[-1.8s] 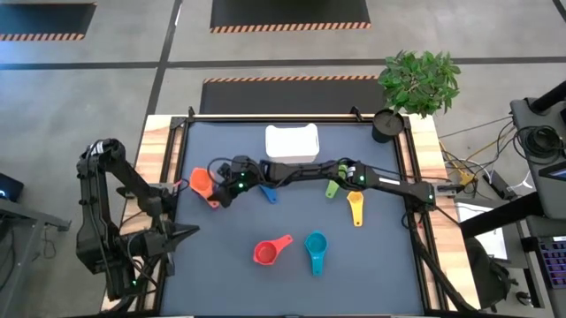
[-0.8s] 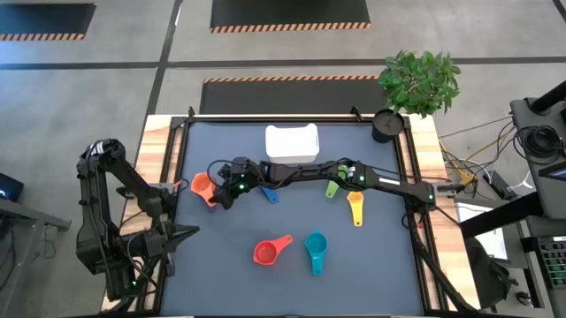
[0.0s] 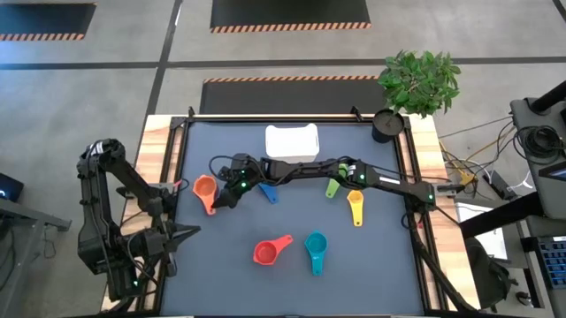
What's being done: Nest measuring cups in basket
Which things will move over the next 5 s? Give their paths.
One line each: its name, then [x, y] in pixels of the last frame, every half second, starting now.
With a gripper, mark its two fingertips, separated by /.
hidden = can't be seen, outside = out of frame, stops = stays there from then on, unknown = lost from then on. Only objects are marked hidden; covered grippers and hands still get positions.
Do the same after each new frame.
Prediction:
robot's left gripper: [200, 228]/[200, 228] [206, 226]/[206, 226] [219, 211]/[219, 211] [221, 210]/[221, 210] [218, 209]/[218, 209] [214, 207]/[214, 207] [212, 211]/[212, 211] [231, 215]/[231, 215] [244, 237]/[244, 237] [245, 231]/[245, 231] [242, 230]/[242, 230]
robot's right gripper: [211, 207]/[212, 205] [226, 214]/[226, 211] [262, 216]/[261, 212] [278, 216]/[277, 212] [280, 214]/[279, 211] [280, 214]/[279, 211] [280, 214]/[279, 211] [284, 216]/[283, 213] [297, 227]/[296, 224] [299, 237]/[298, 232] [286, 245]/[283, 230]

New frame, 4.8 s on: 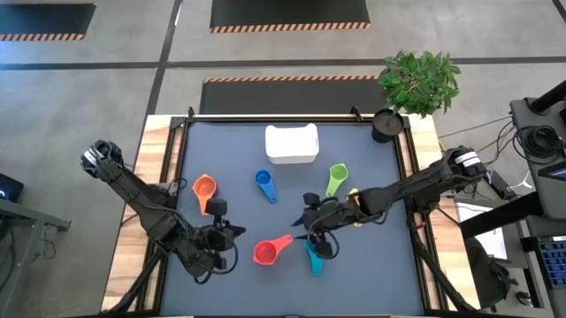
red measuring cup: [271, 250] [271, 250] [271, 250] [271, 250] [271, 250] [271, 250] [268, 247] [245, 227] [218, 196] [209, 181] [207, 177]
robot's left gripper: [245, 229]/[245, 229] [237, 230]/[237, 230] [242, 239]/[242, 239] [258, 256]/[258, 256] [267, 260]/[266, 273] [266, 257]/[266, 268] [264, 260]/[264, 261] [229, 241]/[229, 242] [209, 212]/[209, 212] [212, 200]/[212, 200] [208, 193]/[208, 193]
robot's right gripper: [294, 239]/[292, 228] [279, 252]/[273, 234] [282, 257]/[276, 240] [294, 250]/[286, 234] [311, 244]/[304, 228] [318, 241]/[311, 225] [318, 240]/[312, 224] [318, 240]/[311, 224] stops

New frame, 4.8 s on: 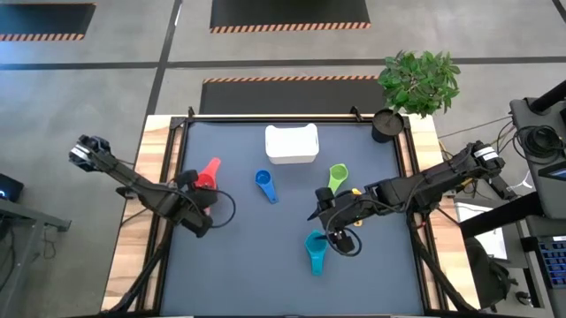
robot's left gripper: [209, 194]/[209, 194] [208, 194]/[209, 195] [208, 193]/[209, 196] [212, 190]/[214, 197] [207, 182]/[207, 182] [203, 187]/[203, 187] [202, 192]/[202, 192] [217, 177]/[217, 177] [206, 159]/[206, 159] stops

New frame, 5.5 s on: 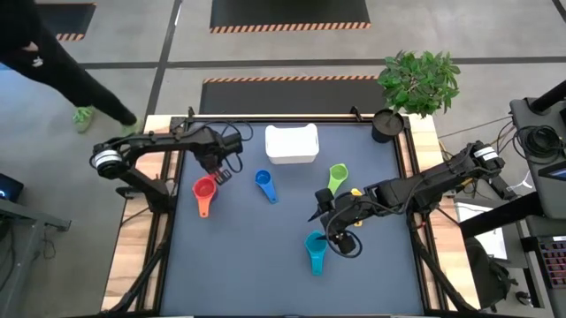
robot's left gripper: [211, 167]/[211, 167] [212, 170]/[212, 170] [219, 181]/[219, 181] [211, 224]/[211, 224] [193, 218]/[193, 218] [193, 215]/[193, 215] [196, 211]/[196, 211] [198, 210]/[198, 210] [206, 210]/[206, 210] [196, 211]/[196, 211] [195, 209]/[195, 209]
robot's right gripper: [315, 239]/[308, 224] [315, 239]/[309, 223] [315, 239]/[309, 223] [295, 220]/[294, 213] [256, 193]/[256, 193] [234, 176]/[234, 176] [224, 165]/[224, 165] [217, 166]/[217, 166] [215, 165]/[215, 165] [218, 170]/[218, 170] [218, 169]/[218, 169]

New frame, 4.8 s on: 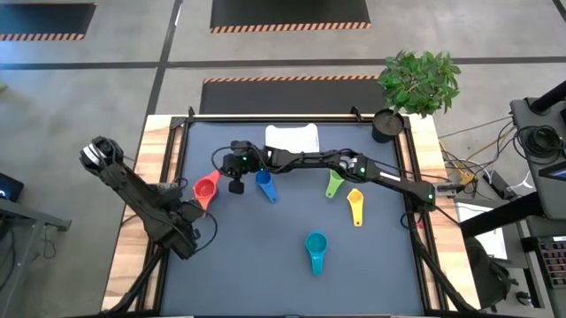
orange measuring cup: [204, 195] [205, 195] [206, 195] [206, 195] [206, 195] [206, 195] [210, 199] [213, 201] stops
red measuring cup: [207, 185] [207, 185] [206, 185] [206, 185] [207, 185] [207, 185] [211, 189] [216, 191] stops
robot's left gripper: [191, 209]/[191, 209] [198, 209]/[198, 209] [203, 210]/[203, 210] [202, 208]/[202, 208] [202, 207]/[202, 207] [203, 208]/[203, 208] [203, 209]/[203, 209] [207, 207]/[207, 207] [219, 207]/[219, 207] [219, 207]/[219, 207] [209, 199]/[209, 199]
robot's right gripper: [219, 170]/[219, 170] [217, 158]/[217, 158] [217, 172]/[217, 172] [212, 167]/[212, 167] [210, 173]/[210, 173] [215, 181]/[215, 181] [216, 191]/[216, 191] [214, 193]/[214, 193] [212, 199]/[212, 199] [217, 194]/[217, 194] [233, 167]/[233, 167]

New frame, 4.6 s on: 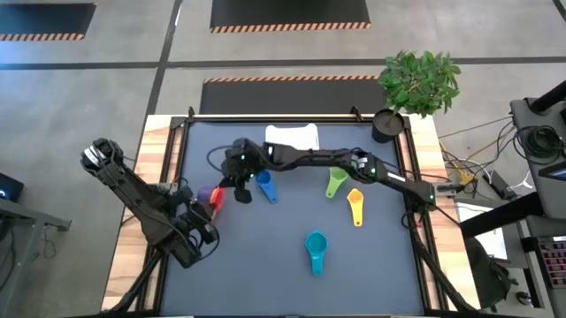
robot's left gripper: [216, 204]/[216, 204] [211, 200]/[211, 200] [223, 194]/[223, 194] [221, 197]/[221, 197] [210, 191]/[210, 191] [203, 191]/[203, 191] [210, 199]/[208, 204] [215, 198]/[207, 209] [211, 199]/[204, 208] [210, 201]/[204, 209] [207, 202]/[206, 204]
robot's right gripper: [219, 187]/[219, 187] [237, 164]/[237, 164] [256, 153]/[256, 153] [261, 150]/[261, 150] [261, 150]/[261, 150] [261, 150]/[261, 150] [274, 151]/[274, 151] [276, 150]/[276, 150] stops

